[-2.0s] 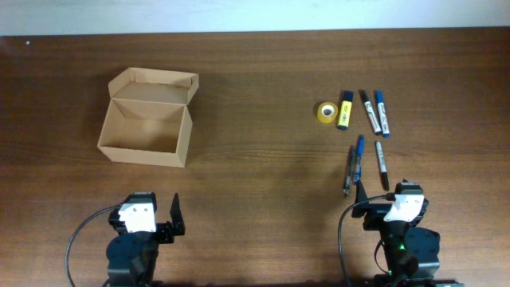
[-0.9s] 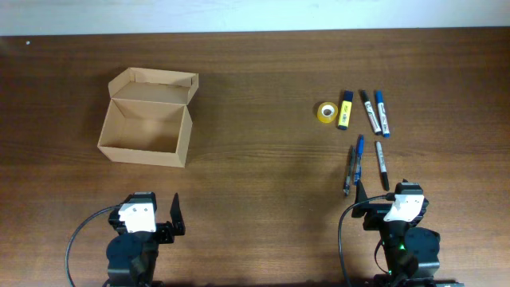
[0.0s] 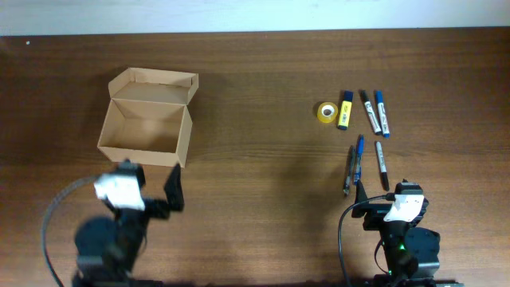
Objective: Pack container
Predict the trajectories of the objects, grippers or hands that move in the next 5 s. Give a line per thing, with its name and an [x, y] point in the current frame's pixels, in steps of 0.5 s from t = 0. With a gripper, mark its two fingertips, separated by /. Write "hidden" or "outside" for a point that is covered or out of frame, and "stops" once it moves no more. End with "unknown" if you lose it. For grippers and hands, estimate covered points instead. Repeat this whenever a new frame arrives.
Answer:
open cardboard box: [148, 118] [148, 118] [148, 118] [148, 118] [158, 120] [197, 117] [248, 109] [248, 124] [250, 119] stops
robot's left gripper: [129, 160]/[176, 163] [131, 73]/[178, 78] [156, 103]/[186, 105] [171, 127]/[192, 128] [187, 134]/[188, 134] [244, 123]/[244, 123] [289, 114]/[289, 114] [284, 130]/[284, 130] [269, 131]/[305, 133] [262, 103]/[302, 110] [191, 65]/[234, 64]
robot's right gripper: [361, 182]/[402, 182] [361, 182]/[402, 182] [361, 182]/[402, 182] [361, 182]/[402, 182] [361, 182]/[402, 182] [361, 182]/[402, 182] [355, 184]/[395, 181] [352, 185]/[392, 181] [350, 186]/[389, 181] [350, 189]/[389, 186] [353, 162]/[394, 161]

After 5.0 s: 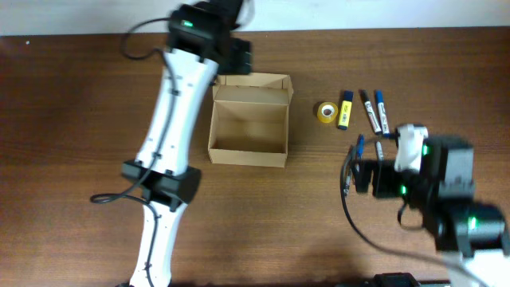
robot's left gripper: [191, 65]/[234, 64] [100, 61]/[145, 51] [50, 81]/[94, 63] stops
robot's right gripper: [353, 162]/[394, 161] [333, 139]/[370, 139] [322, 134]/[360, 129] [308, 109]/[344, 104] [312, 119]/[346, 115] [307, 121]/[340, 117] [305, 77]/[342, 73] [299, 107]/[332, 104] [299, 113]/[330, 110] [303, 116]/[328, 113] [305, 117]/[328, 115]

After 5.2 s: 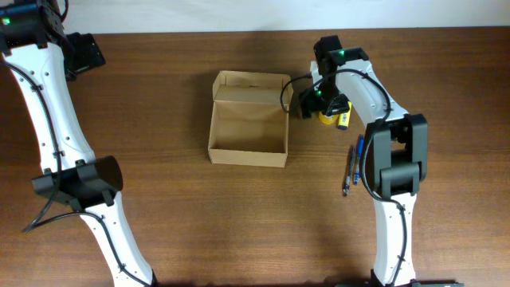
yellow tape roll: [328, 114] [328, 115] [327, 99] [304, 90] hidden hidden hidden hidden [249, 140] stops
robot's right gripper: [305, 117]/[329, 114] [316, 118]/[323, 117] [320, 107]/[320, 107] [303, 82]/[303, 82] [239, 117]/[239, 117] [245, 134]/[245, 134] [241, 148]/[253, 132] [283, 83]/[308, 65] [355, 93]/[376, 95] [342, 114]/[361, 115] [345, 118]/[347, 118]

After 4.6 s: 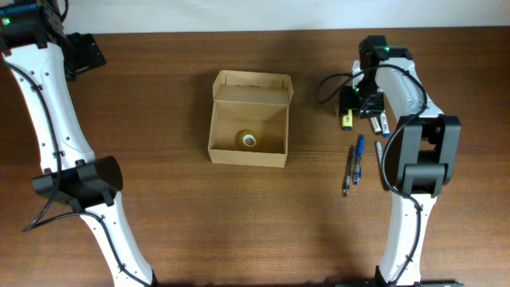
yellow highlighter with dark cap: [347, 111] [347, 111] [291, 104] [251, 116] [241, 139] [235, 150] stops
white marker with black cap: [371, 112] [371, 112] hidden [371, 112] [371, 112] [371, 112] [371, 112] [371, 112] [371, 112] [364, 114] [362, 99]
robot's right gripper: [340, 116]/[359, 117] [345, 118]/[347, 118] [319, 83]/[320, 82] [250, 125]/[250, 123] [250, 143]/[250, 141] [248, 136]/[251, 128] [302, 65]/[315, 55] [370, 96]/[386, 95] [359, 107]/[374, 104] [359, 117]/[370, 115] [363, 114]/[364, 114]

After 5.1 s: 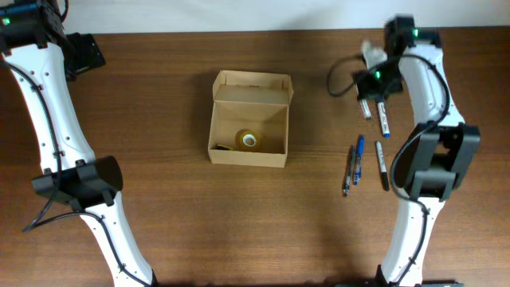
white marker with black cap: [362, 96] [275, 81] [246, 127] [251, 133] [253, 138] stops
white marker with blue cap: [382, 114] hidden [382, 114] [382, 114] [382, 114] [382, 114] [382, 114] [379, 112] [349, 105] [261, 106] [247, 130]
robot's right gripper: [359, 95]/[359, 95] [269, 85]/[269, 85] [249, 129]/[249, 129] [252, 151]/[255, 134] [275, 76]/[292, 57] [406, 87]/[426, 88] [384, 112]/[400, 113] [375, 119]/[383, 119] [361, 89]/[361, 89] [258, 96]/[258, 96] [251, 132]/[251, 132]

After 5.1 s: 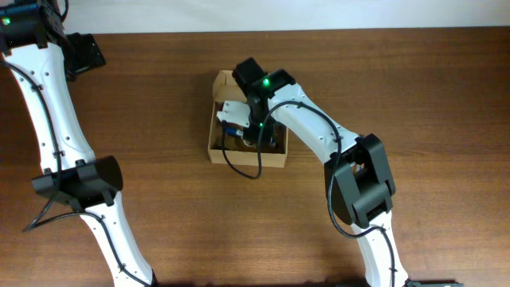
robot's right gripper: [253, 138]/[254, 137] [257, 138]/[264, 121] [352, 69]/[379, 53] [354, 137]/[375, 137] [343, 168]/[359, 170] [339, 168]/[353, 171] [346, 165]/[346, 165] [313, 82]/[313, 81] [248, 122]/[248, 122] [247, 140]/[247, 140] [247, 138]/[253, 118]

